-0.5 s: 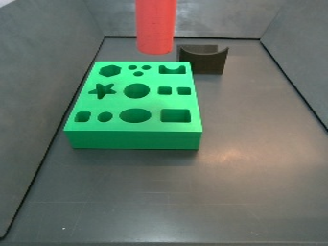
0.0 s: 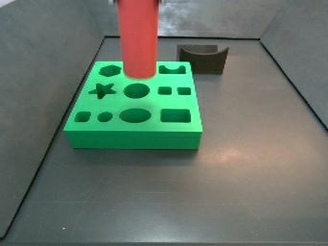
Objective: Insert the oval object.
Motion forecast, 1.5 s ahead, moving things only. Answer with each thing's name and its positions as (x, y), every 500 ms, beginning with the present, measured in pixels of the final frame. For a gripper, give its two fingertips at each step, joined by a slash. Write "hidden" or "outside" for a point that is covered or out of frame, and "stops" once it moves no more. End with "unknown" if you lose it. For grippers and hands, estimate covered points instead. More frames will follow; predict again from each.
red oval peg: (139, 28) (139, 63) (135, 73) (133, 74)
robot gripper: (115, 4)/(160, 4) (115, 51)/(160, 51) (110, 63)/(156, 66) (109, 64)/(154, 67)

